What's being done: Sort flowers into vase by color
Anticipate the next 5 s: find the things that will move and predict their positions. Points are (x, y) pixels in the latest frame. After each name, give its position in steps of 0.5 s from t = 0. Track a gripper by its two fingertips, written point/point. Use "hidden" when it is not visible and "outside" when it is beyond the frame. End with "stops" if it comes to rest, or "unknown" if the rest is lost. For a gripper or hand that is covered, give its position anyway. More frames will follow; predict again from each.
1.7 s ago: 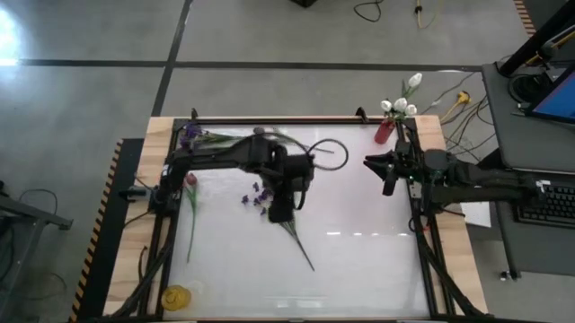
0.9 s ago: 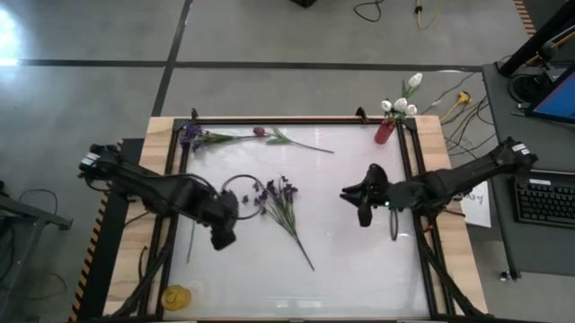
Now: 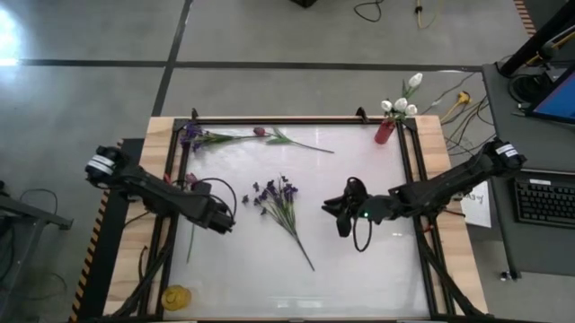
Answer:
red tulip: (192, 212) (192, 212) (192, 212) (191, 212) (203, 215) (223, 231) (235, 242) (233, 244) (232, 243) (233, 238) (242, 228)
robot's left gripper: (195, 203)/(200, 204) (191, 207)/(196, 207) (188, 208)/(198, 207) (191, 211)/(200, 209) (201, 212)/(202, 211) (234, 233)/(234, 233) (232, 237)/(237, 239) (232, 223)/(242, 228) (236, 231)/(243, 234) (243, 229)/(243, 230) (254, 216)/(254, 216)
robot's right gripper: (321, 207)/(323, 203) (321, 209)/(323, 206) (322, 210)/(323, 207) (322, 215)/(324, 211) (323, 215)/(324, 212) (323, 215)/(324, 212) (323, 220)/(325, 215) (324, 223)/(326, 216) (326, 229)/(329, 223) (324, 234)/(327, 228) (325, 234)/(327, 228)

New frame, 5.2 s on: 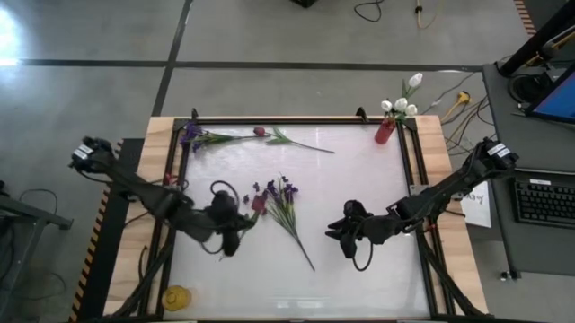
red tulip: (246, 225) (238, 236) (209, 247) (179, 258) (148, 275) (143, 285) (156, 289) (165, 287) (161, 277) (162, 273) (167, 274)
robot's left gripper: (253, 222)/(253, 222) (243, 241)/(243, 241) (225, 249)/(225, 249) (188, 262)/(188, 262) (150, 289)/(150, 289) (139, 296)/(139, 296) (159, 300)/(158, 300) (167, 299)/(155, 302) (162, 288)/(150, 293) (171, 275)/(161, 283) (182, 272)/(167, 287)
robot's right gripper: (325, 233)/(327, 228) (322, 232)/(324, 227) (320, 228)/(322, 224) (314, 214)/(317, 209) (312, 198)/(315, 193) (304, 191)/(308, 186) (295, 198)/(300, 192) stops

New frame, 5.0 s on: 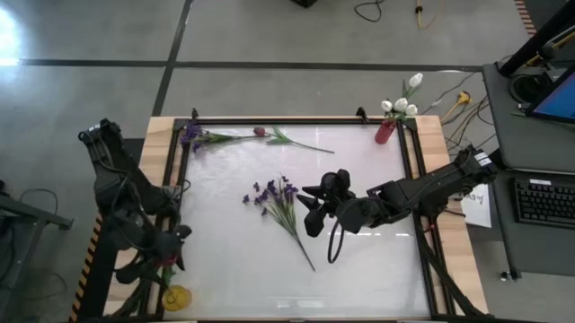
purple flower bunch: (281, 211) (281, 211) (281, 211) (281, 212) (280, 211) (269, 195) (249, 168) (230, 148) (222, 152) (222, 156) (223, 157)
robot's left gripper: (182, 272)/(167, 287) (192, 258)/(178, 276) (202, 230)/(192, 250) (206, 201)/(204, 220) (220, 181)/(226, 194) (219, 174)/(225, 185) (218, 176)/(224, 188) (240, 197)/(243, 209) (249, 180)/(257, 198) (258, 176)/(266, 196) (253, 174)/(260, 194)
robot's right gripper: (297, 195)/(301, 189) (293, 201)/(297, 195) (283, 210)/(292, 200) (281, 229)/(287, 217) (283, 227)/(286, 221) (273, 210)/(273, 210) (276, 167)/(276, 167) (250, 158)/(250, 158) (245, 168)/(245, 168) (245, 172)/(245, 172) (246, 173)/(246, 173)

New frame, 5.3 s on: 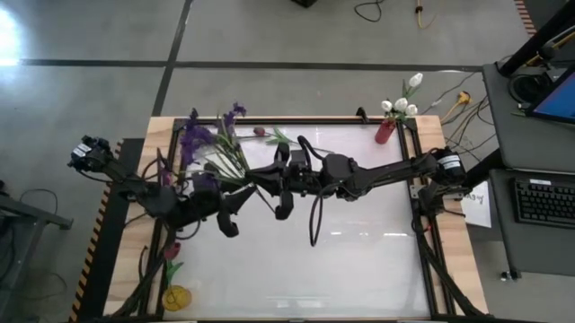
purple flower bunch: (224, 158) (219, 167) (198, 180) (148, 205) (115, 263) (114, 280) (117, 281) (112, 280) (120, 273) (119, 279) (122, 287)
robot's left gripper: (254, 180)/(257, 187) (252, 185)/(252, 186) (228, 196)/(228, 196) (183, 237)/(183, 237) (136, 290)/(136, 290) (132, 297)/(132, 297) (144, 294)/(144, 294) (136, 293)/(136, 293) (141, 289)/(141, 289) (141, 288)/(141, 288) (145, 305)/(145, 305)
robot's right gripper: (246, 173)/(246, 173) (246, 187)/(246, 177) (256, 202)/(254, 181) (256, 211)/(255, 189) (254, 196)/(257, 178) (255, 188)/(261, 172) (257, 180)/(264, 166) stops

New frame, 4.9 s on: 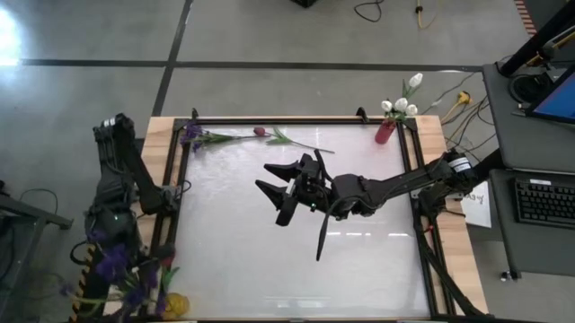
purple flower bunch: (119, 284) (129, 294) (130, 299) (121, 295) (128, 302) (132, 310) (126, 310) (118, 312) (120, 315) (123, 318) (125, 319)
robot's left gripper: (142, 303)/(142, 303) (150, 311)/(150, 311) (149, 310)/(149, 310) (141, 310)/(141, 310) (149, 317)/(149, 317) outside (149, 321)/(149, 321) outside outside outside outside

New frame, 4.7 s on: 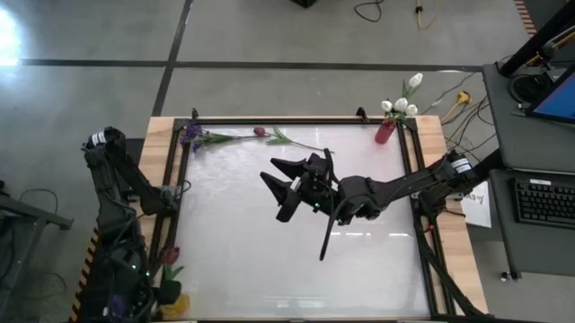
red tulip: (170, 273) (176, 264) (176, 264) (176, 264) (176, 264) (176, 262) (173, 256) (166, 251) stops
purple flower bunch: (124, 319) (126, 319) (131, 319) (131, 318) (133, 316) (140, 310) (153, 304) (164, 299) stops
yellow vase: (174, 304) (177, 293) (177, 293) (177, 293) (177, 293) (177, 292) (177, 291) stops
robot's left gripper: outside outside outside (151, 321)/(151, 321) (154, 317)/(154, 317) (160, 310)/(158, 311) (167, 297)/(158, 300) (164, 288)/(153, 292) (152, 298)/(143, 300) (137, 302)/(136, 302) (126, 285)/(126, 285)

